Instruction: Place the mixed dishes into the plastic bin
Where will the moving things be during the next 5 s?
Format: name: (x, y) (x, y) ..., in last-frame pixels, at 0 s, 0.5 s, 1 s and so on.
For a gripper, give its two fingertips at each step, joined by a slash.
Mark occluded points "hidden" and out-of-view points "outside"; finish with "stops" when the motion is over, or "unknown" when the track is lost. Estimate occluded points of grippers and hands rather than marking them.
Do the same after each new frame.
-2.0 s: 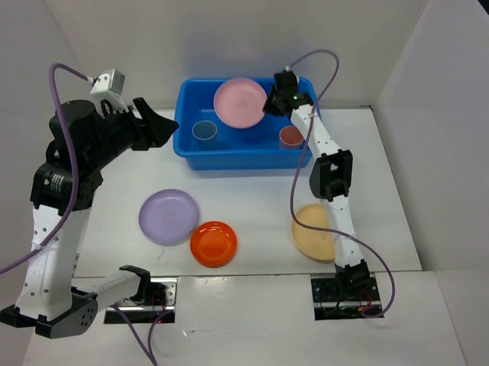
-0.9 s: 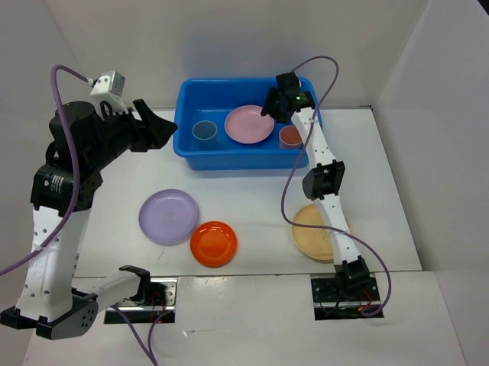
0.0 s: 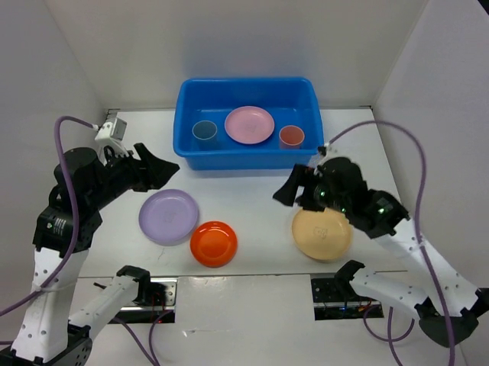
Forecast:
pale yellow plate: (322, 232) (320, 232) (317, 232) (312, 232) (295, 232) (277, 232) (274, 230) (274, 230) (274, 230) (273, 228) (260, 205)
robot's left gripper: (162, 165)/(178, 165) (171, 174)/(186, 173) (172, 174)/(186, 173) (172, 174)/(187, 173) (174, 176)/(188, 175) stops
robot's right gripper: (274, 195)/(294, 199) (277, 214)/(294, 218) (283, 223)/(293, 224) (288, 227)/(288, 227) (264, 230)/(264, 230) (244, 229)/(248, 228) (235, 223)/(246, 223) (279, 197)/(297, 203) (286, 204)/(304, 209) (288, 212)/(300, 214) (288, 208)/(288, 208)

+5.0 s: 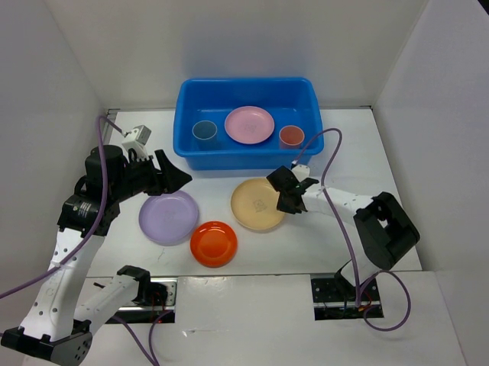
pale yellow plate: (259, 204) (255, 201) (243, 174) (235, 94) (239, 96) (245, 115) (248, 122) stops
robot's left gripper: (176, 177)/(190, 177) (176, 177)/(190, 177) (175, 177)/(190, 176) (171, 168)/(186, 168) (173, 170)/(189, 169) (175, 171)/(190, 170) (168, 171)/(186, 170) (153, 171)/(174, 170) (160, 188)/(180, 185) (150, 187)/(170, 182) (133, 180)/(156, 178)
robot's right gripper: (287, 208)/(287, 208) (285, 204)/(285, 204) (278, 173)/(278, 173) (263, 103)/(263, 103) (265, 104)/(265, 104) (269, 122)/(269, 122) (263, 113)/(277, 121) (269, 56)/(295, 64) (256, 181)/(279, 183) (221, 208)/(242, 206) (211, 207)/(231, 204)

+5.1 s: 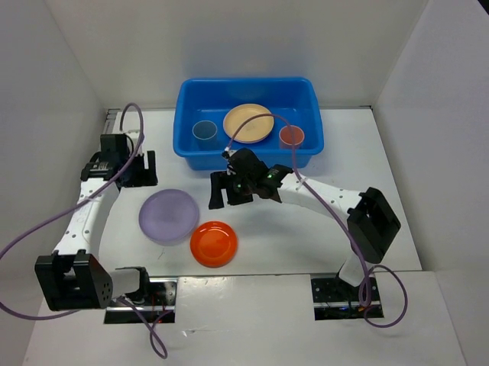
purple plate: (169, 217) (169, 217) (169, 217) (175, 209) (182, 198) (186, 192) (205, 176) (237, 117) (251, 98) (241, 95) (240, 104)
robot's left gripper: (133, 181)/(155, 180) (144, 193)/(157, 193) (147, 194)/(158, 195) (152, 197)/(154, 197) (156, 194)/(156, 194) (159, 184)/(159, 184) (179, 179)/(179, 179) (213, 107)/(213, 107) (226, 106)/(226, 106) (218, 107)/(218, 107) (218, 115)/(218, 115)
robot's right gripper: (210, 207)/(229, 203) (207, 208)/(226, 202) (209, 206)/(227, 201) (211, 204)/(229, 199) (212, 204)/(230, 198) (222, 187)/(241, 184) (267, 141)/(287, 144) (284, 137)/(302, 143) (292, 137)/(310, 144) (290, 139)/(308, 147) (288, 141)/(305, 149)

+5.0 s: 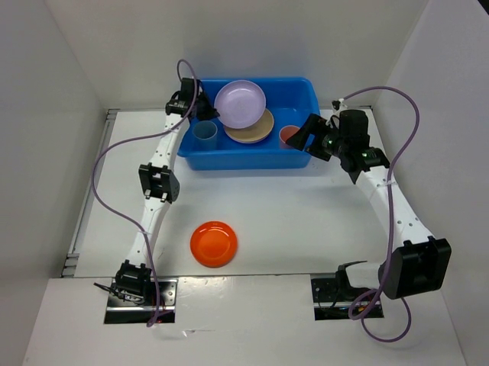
purple plate: (240, 104) (243, 109) (247, 119) (249, 122) stops
orange plate: (214, 244) (214, 244) (214, 244) (214, 244) (214, 244) (214, 244) (209, 245) (203, 232) (215, 178) (242, 106) (247, 105)
robot's left gripper: (218, 115)/(218, 115) (221, 118)/(221, 118) (221, 120)/(224, 117) (216, 114)/(228, 110) (182, 41)/(202, 41) (129, 81)/(158, 95) (142, 125)/(168, 138) (148, 126)/(173, 137) (145, 130)/(171, 142) (161, 144)/(184, 153) (171, 143)/(193, 150)
robot's right gripper: (288, 141)/(305, 148) (287, 142)/(304, 150) (287, 143)/(304, 151) (265, 171)/(280, 174) (247, 217)/(262, 219) (231, 232)/(246, 234) (220, 235)/(229, 237) (224, 242)/(224, 242) (261, 125)/(261, 125) (261, 111)/(261, 111) (262, 105)/(262, 105)

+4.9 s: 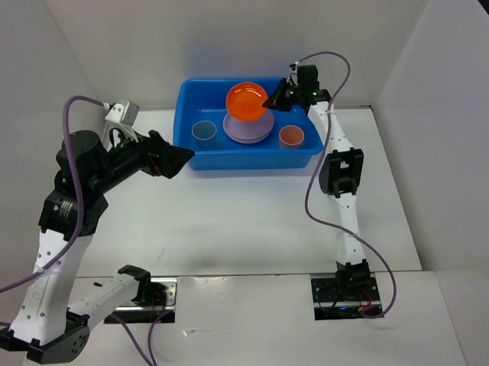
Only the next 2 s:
orange plate: (247, 101) (248, 117) (244, 124) stops
robot's left gripper: (170, 143)/(192, 151) (172, 142)/(194, 149) (169, 142)/(191, 150) (164, 150)/(183, 162) (167, 163)/(183, 175)
robot's right gripper: (263, 106)/(263, 106) (262, 123)/(263, 124) (257, 111)/(273, 120) (262, 62)/(292, 70) (262, 136)/(291, 142)

